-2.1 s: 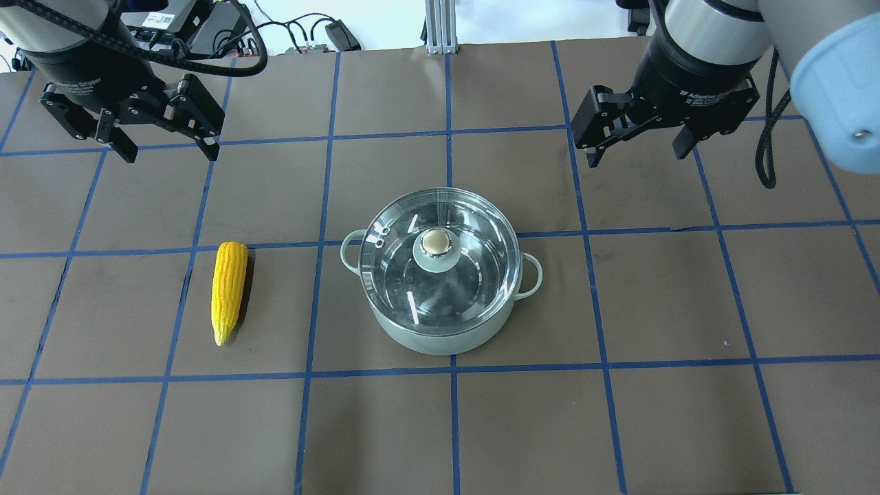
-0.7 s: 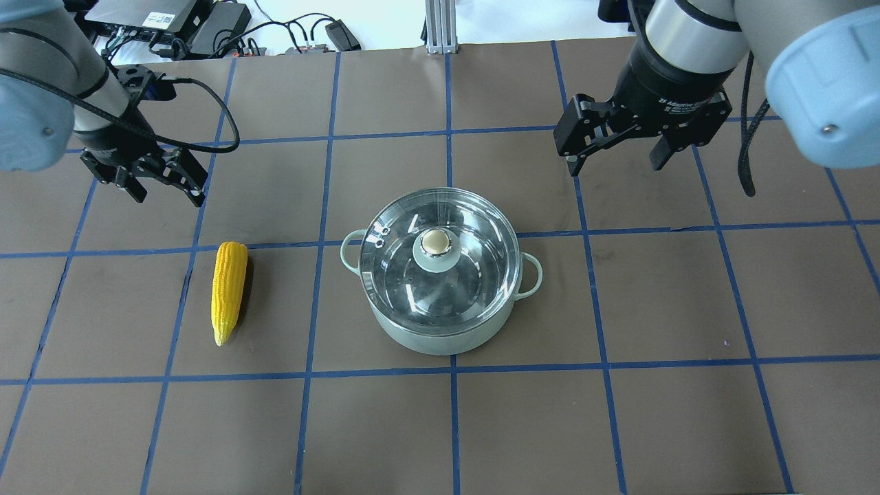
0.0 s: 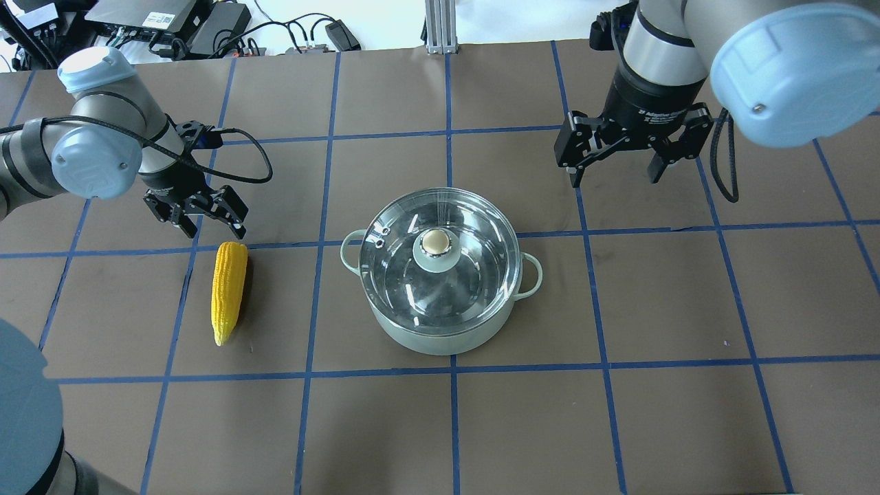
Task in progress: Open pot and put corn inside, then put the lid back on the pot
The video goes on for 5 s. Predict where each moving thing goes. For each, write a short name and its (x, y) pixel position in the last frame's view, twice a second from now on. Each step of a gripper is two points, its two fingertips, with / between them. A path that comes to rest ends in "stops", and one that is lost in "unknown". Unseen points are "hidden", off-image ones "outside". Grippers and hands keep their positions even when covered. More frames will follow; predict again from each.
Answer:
yellow corn cob: (228, 290) (228, 290) (228, 290) (229, 291) (232, 293) (222, 288) (196, 274) (152, 252) (164, 248) (201, 239) (202, 235)
robot's left gripper: (196, 233)/(241, 233) (208, 255)/(252, 255) (213, 268)/(256, 267) (217, 276)/(260, 274) (227, 280)/(256, 277) (219, 276)/(243, 272) (184, 259)/(205, 254) (145, 236)/(169, 231) (155, 233)/(180, 228) (195, 222)/(220, 219) (196, 215)/(221, 213)
robot's right gripper: (582, 188)/(655, 182) (499, 172)/(564, 178) (430, 192)/(490, 201) (410, 214)/(468, 226) (399, 235)/(457, 244) (407, 243)/(461, 250) (415, 248)/(457, 253) stops

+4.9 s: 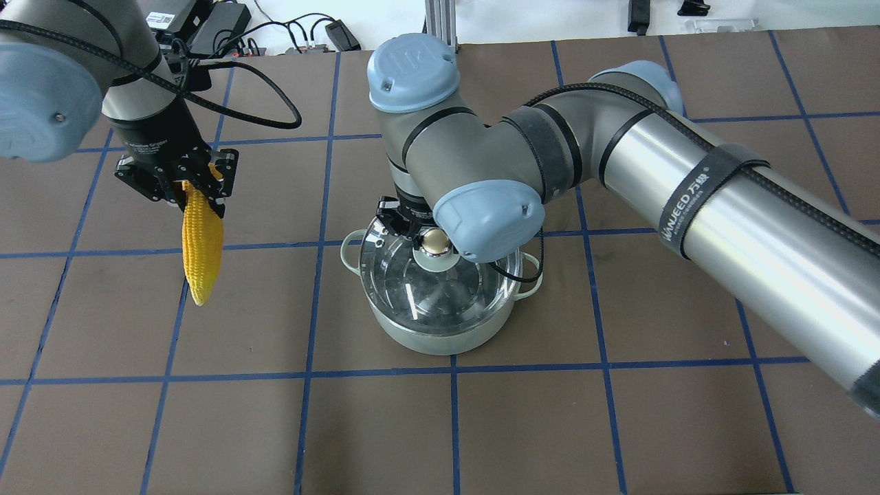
yellow corn cob: (202, 235) (202, 235) (212, 235) (302, 240) (391, 245) (419, 250) (430, 252) (441, 254) (456, 261) stops
glass pot lid with knob: (440, 261) (443, 258) (474, 237) (545, 228) (617, 219) (630, 223) (634, 229) (639, 236) (643, 243) (633, 239) (567, 221)
robot's left gripper: (197, 216)/(222, 214) (197, 216)/(222, 214) (201, 217)/(226, 215) (254, 220)/(278, 217) (368, 222)/(393, 219) (420, 233)/(443, 231) (433, 229)/(454, 228) (434, 231)/(455, 229) (402, 217)/(454, 215) (333, 159)/(393, 159) (208, 116)/(276, 117)
robot's right gripper: (420, 246)/(459, 250) (425, 246)/(457, 249) (448, 225)/(482, 226) (536, 195)/(576, 196) (609, 192)/(654, 191) (615, 201)/(660, 201) (618, 204)/(663, 203) (620, 211)/(666, 209) (627, 219)/(673, 217) (619, 216)/(665, 215) (513, 195)/(552, 196)

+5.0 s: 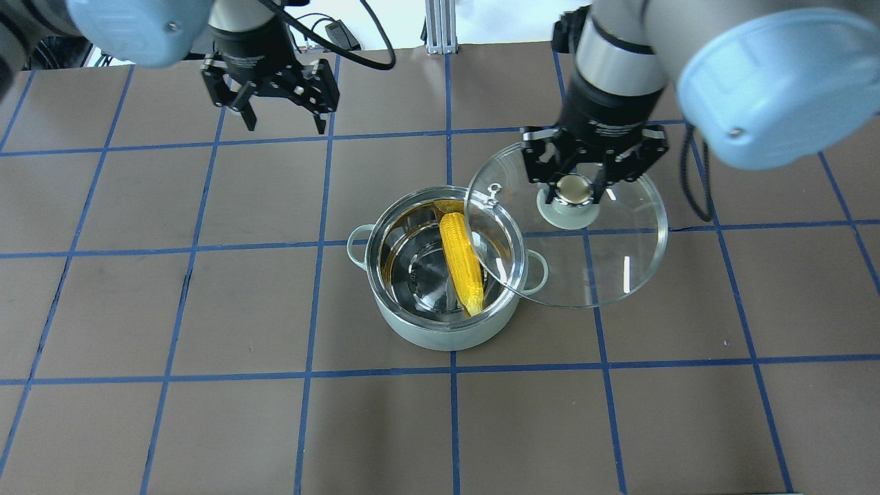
glass pot lid with knob: (567, 221) (451, 233) (443, 245) (444, 254) (443, 253) (443, 250) (444, 254) stops
robot's left gripper: (208, 116)/(276, 117) (167, 116)/(240, 116) (171, 132)/(244, 133) (176, 138)/(248, 139) (174, 140)/(247, 140) (171, 139)/(244, 139) (175, 142)/(247, 142) stops
robot's right gripper: (513, 195)/(552, 196) (437, 208)/(471, 210) (428, 227)/(461, 230) (426, 240)/(459, 242) (425, 237)/(458, 239) (425, 236)/(458, 238) (428, 240)/(461, 242) (428, 241)/(460, 243) (429, 243)/(462, 245) (430, 244)/(464, 245) (416, 239)/(476, 242)

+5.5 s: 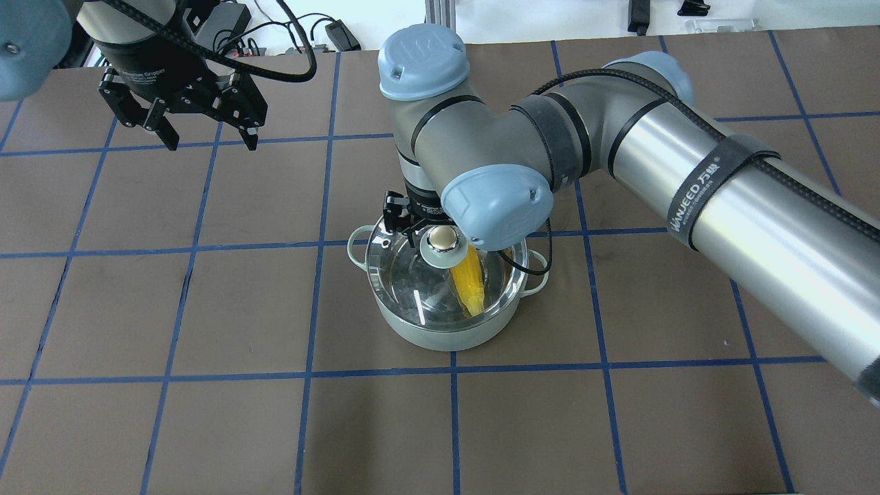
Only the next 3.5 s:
robot's right gripper: (417, 240)/(477, 243) (424, 260)/(483, 262) (423, 260)/(482, 262) (448, 222)/(515, 225) (560, 180)/(637, 175) (598, 160)/(678, 153) (607, 158)/(688, 153) (609, 157)/(690, 150)

